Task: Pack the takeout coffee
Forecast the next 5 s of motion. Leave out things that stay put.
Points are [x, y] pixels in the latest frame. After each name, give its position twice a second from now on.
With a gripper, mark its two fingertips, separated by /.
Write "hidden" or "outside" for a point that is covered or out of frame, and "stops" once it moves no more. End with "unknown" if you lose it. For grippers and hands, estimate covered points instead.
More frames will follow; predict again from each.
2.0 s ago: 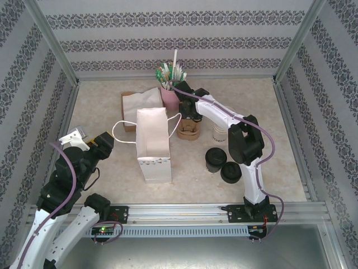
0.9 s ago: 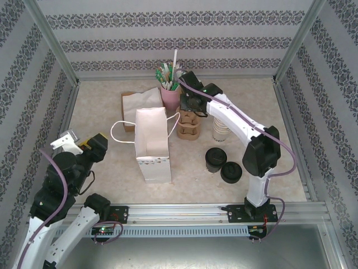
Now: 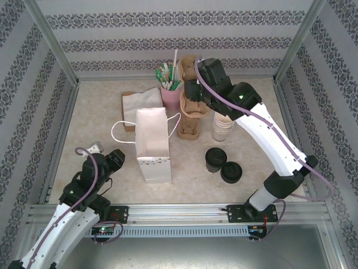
white printed paper bag: [154, 146] [154, 146] [159, 147] [164, 147] [177, 144] stops
brown pulp cup carrier: [192, 87] [181, 78] [158, 97] [163, 110] [170, 116] [176, 113] [170, 118] [171, 124] [174, 127] [176, 129] [176, 131]
robot's left gripper: [115, 156]/[121, 152] [132, 163]/[138, 158] [143, 168]/[148, 164] [150, 172]/[156, 169] [166, 169]/[173, 166] [157, 160]/[165, 159] [131, 145]/[146, 145] [125, 138]/[141, 138] [123, 128]/[141, 128] [132, 121]/[148, 122] [137, 122]/[151, 122]
robot's right gripper: [189, 86]/[199, 86] [176, 79]/[187, 77] [154, 98]/[164, 95] [159, 111]/[169, 107] [167, 117]/[176, 113] [172, 116]/[180, 111] [167, 121]/[174, 114] [168, 126]/[174, 120] [172, 128]/[178, 122] [174, 132]/[180, 126] [174, 135]/[180, 129]

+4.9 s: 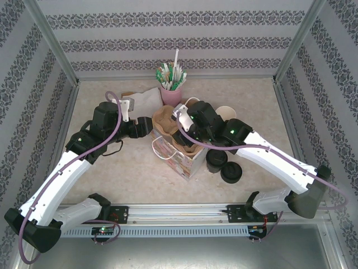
white printed paper bag: [178, 144] [177, 143] [175, 142] [173, 140] [169, 137] [167, 135] stops
brown pulp cup carrier: [177, 131] [176, 132] [174, 132] [172, 131] [169, 129] [167, 128] [168, 130] [168, 133] [169, 135] [169, 137] [170, 141]
robot's left gripper: [137, 122]/[152, 122] [137, 122]/[152, 122] [136, 121]/[150, 121] [138, 122]/[151, 122] [142, 125]/[153, 125] [143, 126]/[155, 126] [143, 125]/[154, 125] stops
robot's right gripper: [175, 134]/[181, 128] [173, 137]/[179, 131] [170, 135]/[176, 130] [169, 132]/[175, 127] [166, 129]/[172, 124] [165, 128]/[171, 124] [166, 132]/[173, 127] [166, 132]/[174, 126] stops

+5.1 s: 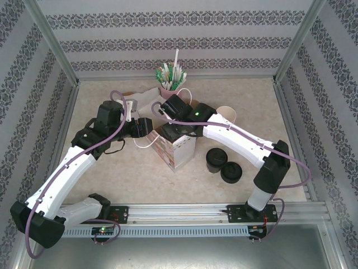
black lidded coffee cup: [215, 160] [215, 160] [215, 160] [215, 160] [215, 160] [215, 160] [215, 160] [215, 160] [215, 160] [215, 160] [214, 148]
robot's left gripper: [141, 124]/[152, 124] [141, 124]/[151, 124] [140, 124]/[151, 124] [139, 124]/[150, 123] [134, 121]/[148, 122] [133, 101]/[147, 106] [140, 94]/[154, 100] [141, 97]/[154, 104] stops
robot's right gripper: [167, 133]/[177, 127] [168, 134]/[179, 127] [169, 133]/[180, 126] [172, 121]/[186, 113] [209, 135]/[229, 129] [213, 162]/[234, 157] [211, 159]/[232, 156] [209, 157]/[228, 155] [209, 156]/[227, 155] [210, 157]/[225, 156] [211, 152]/[224, 149]

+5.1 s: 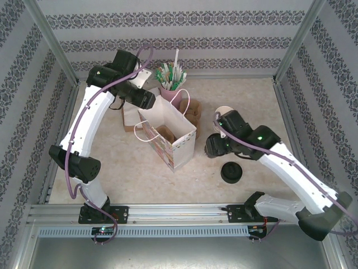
white printed paper bag: [167, 133] [167, 133] [167, 133] [171, 137] [177, 145] [180, 150] stops
brown pulp cup carrier: [171, 142] [171, 142] [171, 142] [173, 145] [177, 153] [179, 157] stops
black lidded coffee cup: [214, 146] [222, 126] [213, 112] [193, 113] [184, 122] [181, 135] [182, 143] [183, 148] [182, 151] [183, 153] hidden
robot's left gripper: [138, 97]/[151, 103] [141, 100]/[152, 105] [148, 100]/[154, 104] [154, 106]/[155, 106] [157, 118]/[157, 118] [158, 123]/[159, 123] stops
robot's right gripper: [211, 146]/[225, 142] [220, 128]/[235, 122] [215, 117]/[229, 109] [194, 117]/[206, 106] [186, 125]/[196, 115] [181, 138]/[190, 126] [182, 145]/[191, 133] [180, 151]/[189, 140] [179, 155]/[189, 144] stops

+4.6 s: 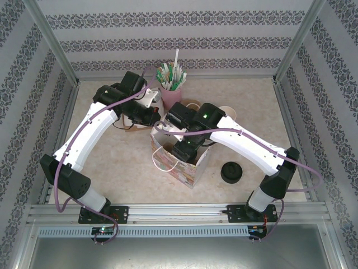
robot's right gripper: [180, 156]/[189, 146] [181, 157]/[190, 147] [184, 160]/[193, 149] [183, 160]/[193, 149] [181, 159]/[190, 149] [178, 158]/[187, 148] [180, 161]/[189, 152] [182, 163]/[192, 154] [184, 164]/[194, 156] stops

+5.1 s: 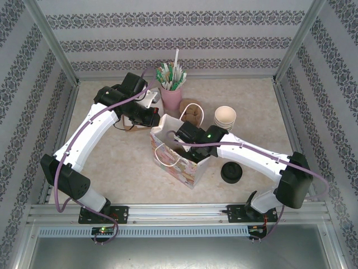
robot's right gripper: [184, 164]/[194, 157] [185, 164]/[196, 156] [184, 165]/[195, 157] [184, 164]/[195, 156] [185, 164]/[196, 156] [183, 164]/[194, 157] [184, 163]/[195, 156] [184, 163]/[197, 155] [183, 162]/[198, 152] [182, 160]/[198, 151] [179, 158]/[198, 148]

